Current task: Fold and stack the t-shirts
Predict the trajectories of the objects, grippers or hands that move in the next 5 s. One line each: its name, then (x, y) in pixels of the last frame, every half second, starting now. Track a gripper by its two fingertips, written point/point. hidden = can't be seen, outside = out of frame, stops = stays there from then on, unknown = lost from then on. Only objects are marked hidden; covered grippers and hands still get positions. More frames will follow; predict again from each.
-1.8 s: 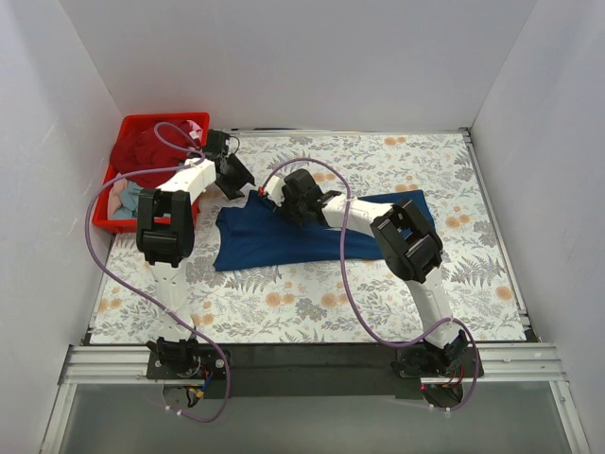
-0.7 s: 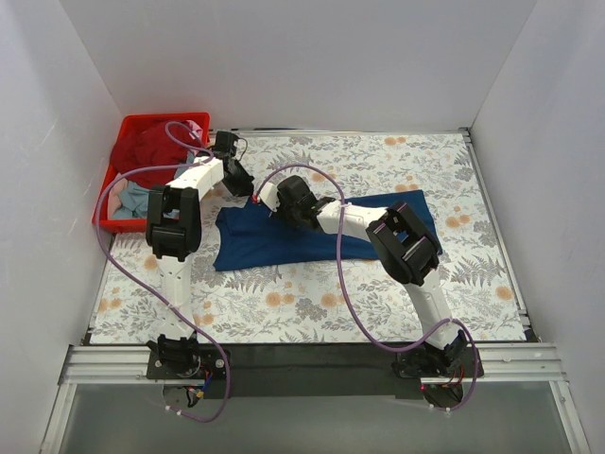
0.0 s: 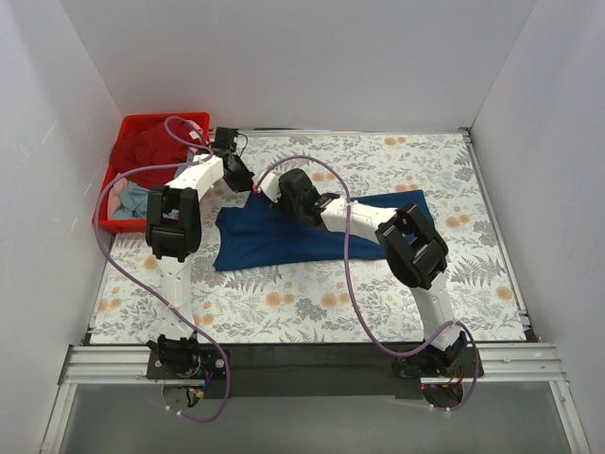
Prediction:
dark blue t-shirt: (318, 230) (318, 230) (318, 230) (319, 231) (319, 231) (319, 231) (320, 231) (323, 230) (324, 230) (323, 232) (323, 242)
robot's left gripper: (251, 189)/(253, 188) (253, 182)/(254, 181) (247, 191)/(249, 189) (240, 206)/(242, 204) (237, 224)/(239, 223) (227, 223)/(235, 217) (245, 222)/(248, 220) (238, 233)/(241, 232) (232, 227)/(240, 222) (233, 223)/(242, 219) (235, 197)/(244, 194)
robot's right gripper: (289, 202)/(289, 202) (292, 201)/(292, 201) (291, 207)/(291, 206) (289, 225)/(290, 224) (290, 232)/(291, 231) (291, 241)/(295, 233) (282, 231)/(285, 226) (297, 236)/(301, 232) (328, 230)/(336, 224) (352, 252)/(362, 247) (331, 288)/(339, 282)

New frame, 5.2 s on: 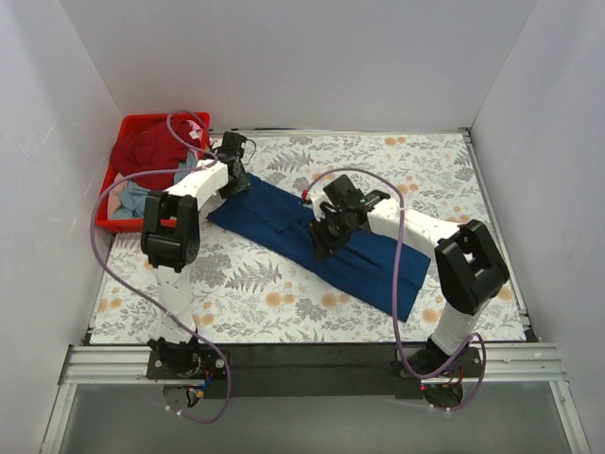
dark blue t-shirt: (323, 246) (321, 246) (324, 225) (352, 216) (351, 216) (336, 227) (332, 229) stops
robot's left gripper: (230, 195)/(242, 191) (208, 202)/(228, 192) (211, 238)/(230, 228) (217, 245)/(236, 237) (227, 242)/(245, 234) (231, 243)/(249, 236) (251, 253)/(269, 250) (283, 273)/(298, 275) (284, 276)/(299, 278) (284, 283)/(298, 285) (289, 290)/(301, 293)
robot's right gripper: (314, 261)/(322, 255) (267, 229)/(273, 224) (278, 194)/(286, 191) (327, 175)/(336, 173) (348, 274)/(356, 270) (314, 294)/(321, 289) (313, 249)/(321, 246) (320, 238)/(326, 237) (316, 242)/(320, 241) (321, 245)/(321, 245) (324, 245)/(324, 245)

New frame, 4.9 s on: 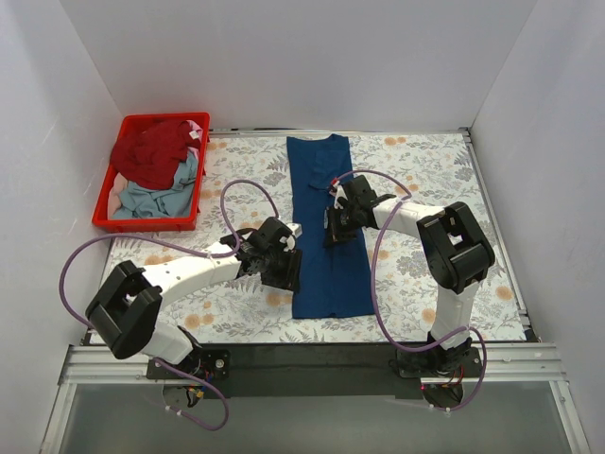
robot's left gripper: (287, 288)/(300, 290) (300, 299)/(308, 301) (304, 309)/(310, 312) (303, 311)/(310, 313) (304, 311)/(310, 313) (304, 311)/(310, 313) (303, 305)/(309, 307) (287, 238)/(293, 237) (301, 195)/(306, 193) (299, 184)/(306, 181) (277, 220)/(294, 216)
robot's right gripper: (324, 245)/(324, 245) (328, 246)/(330, 246) (333, 239)/(337, 238) (331, 241)/(334, 241) (332, 242)/(332, 242) (330, 243)/(330, 243) (332, 229)/(337, 228) (345, 210)/(351, 211) (340, 200)/(344, 201) (340, 189)/(346, 190) (359, 238)/(369, 238)

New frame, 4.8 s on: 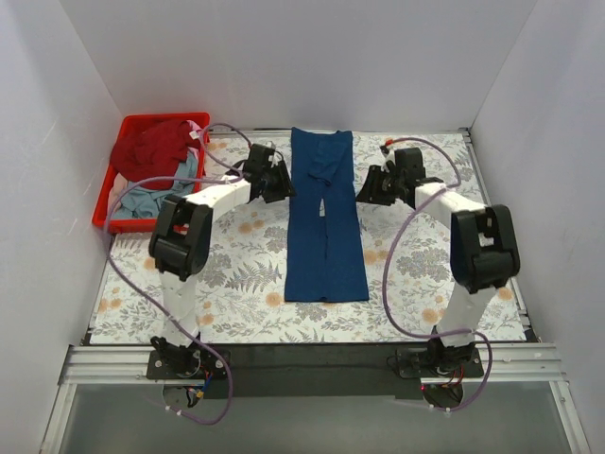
dark blue t-shirt: (325, 219) (325, 219) (325, 219) (325, 219) (325, 219) (323, 228) (320, 221) (320, 203) stops
robot's left gripper: (285, 198)/(297, 194) (272, 272)/(292, 270) (272, 289)/(290, 288) (277, 292)/(294, 292) (283, 295)/(294, 296) (285, 307)/(288, 307) (289, 276)/(292, 276) (290, 211)/(293, 210) (287, 201)/(289, 200) (277, 209)/(289, 206) (299, 244)/(306, 244)
robot's right gripper: (355, 199)/(364, 200) (357, 280)/(367, 278) (360, 293)/(368, 292) (362, 296)/(362, 296) (361, 296)/(361, 296) (360, 303)/(360, 303) (360, 274)/(360, 274) (355, 209)/(355, 209) (352, 206)/(352, 206) (348, 200)/(354, 199) (328, 218)/(332, 216)

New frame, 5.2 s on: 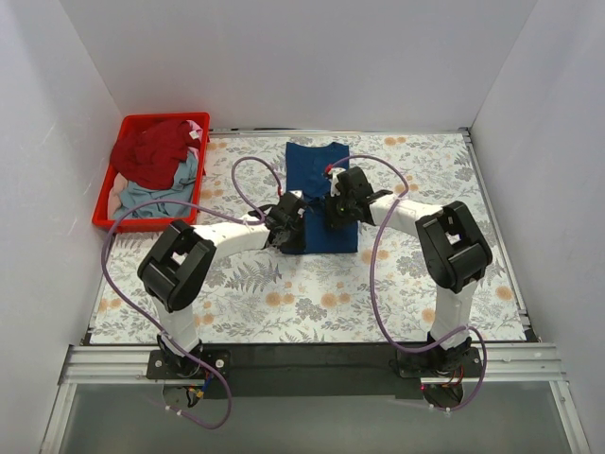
dark blue t-shirt: (320, 200) (318, 207) (317, 210) stops
robot's left gripper: (299, 249)/(305, 249) (298, 258)/(304, 258) (291, 252)/(297, 251) (283, 259)/(287, 257) (269, 263)/(276, 259) (270, 257)/(279, 253) (268, 259)/(278, 254) (267, 258)/(285, 254) (267, 263)/(287, 260) stops
robot's right gripper: (325, 225)/(329, 224) (321, 188)/(327, 186) (323, 212)/(328, 210) (336, 250)/(340, 253) (343, 246)/(346, 247) (330, 263)/(334, 265) (335, 257)/(340, 259) (347, 260)/(359, 258) (349, 267)/(361, 264) (348, 264)/(360, 262) (352, 265)/(354, 264)

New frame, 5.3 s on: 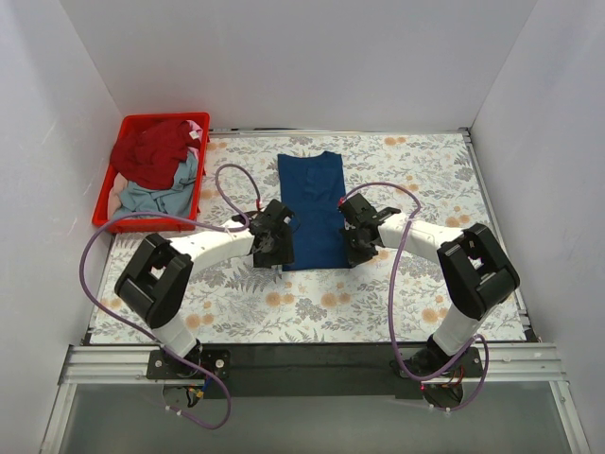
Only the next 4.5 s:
dark blue t-shirt: (316, 213) (316, 213) (316, 213) (315, 214) (312, 240) (310, 258) (310, 241) (311, 237) (309, 232) (309, 229)
robot's left gripper: (270, 266)/(289, 264) (276, 268)/(292, 267) (282, 268)/(292, 268) (288, 268)/(291, 268) (276, 306)/(279, 306) (283, 286)/(286, 286) (279, 243)/(282, 243) (274, 220)/(277, 219) (274, 215)/(276, 214) (260, 208)/(278, 201)
robot's right gripper: (352, 265)/(352, 265) (352, 265)/(352, 265) (352, 265)/(352, 265) (350, 265)/(350, 265) (347, 308)/(347, 308) (341, 282)/(341, 282) (341, 237)/(341, 237) (339, 206)/(339, 206) (334, 205)/(334, 205) (345, 200)/(357, 198)

